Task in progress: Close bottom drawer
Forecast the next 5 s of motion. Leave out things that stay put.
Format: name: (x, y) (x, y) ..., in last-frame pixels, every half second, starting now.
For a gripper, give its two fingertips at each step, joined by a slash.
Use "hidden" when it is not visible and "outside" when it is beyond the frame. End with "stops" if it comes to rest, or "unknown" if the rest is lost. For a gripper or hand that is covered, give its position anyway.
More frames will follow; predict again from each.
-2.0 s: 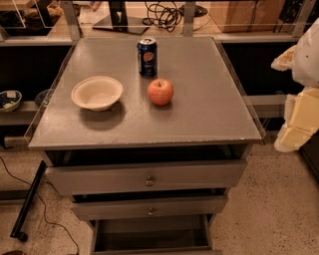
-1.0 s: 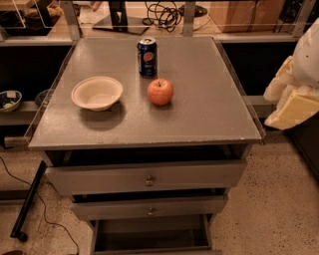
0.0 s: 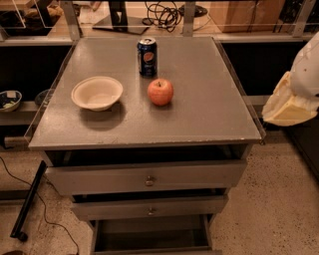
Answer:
robot gripper with yellow fingers: (263, 114)/(265, 120) (260, 156)/(261, 162) (256, 189)/(258, 195) (248, 205)/(249, 210) (239, 221)/(241, 226) (225, 249)/(226, 253) (219, 253)/(220, 253) (217, 253)/(219, 253) outside outside outside

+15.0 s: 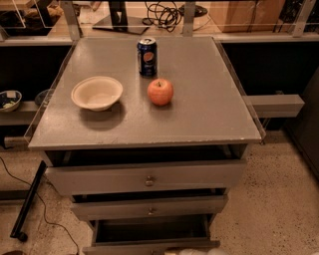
robot gripper with yellow fingers: (166, 252)/(165, 253) (166, 251)/(164, 253) (165, 251)/(163, 253) (164, 250)/(163, 253) (164, 250)/(162, 253) (163, 248)/(162, 251) (162, 247)/(161, 250) (162, 246)/(161, 248) (163, 245)/(161, 248) (163, 243)/(162, 245) (163, 240)/(161, 243)

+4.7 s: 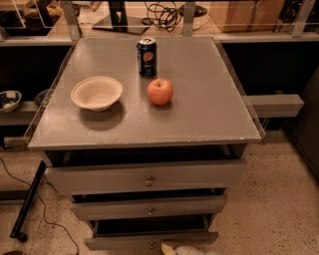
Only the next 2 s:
gray drawer with round knob: (151, 229) (151, 228) (151, 226) (151, 223) (151, 221)
robot gripper with yellow fingers: (163, 242)/(161, 245) (163, 239)/(161, 242) (162, 236)/(160, 238) (160, 232)/(158, 234) (157, 229)/(155, 231)

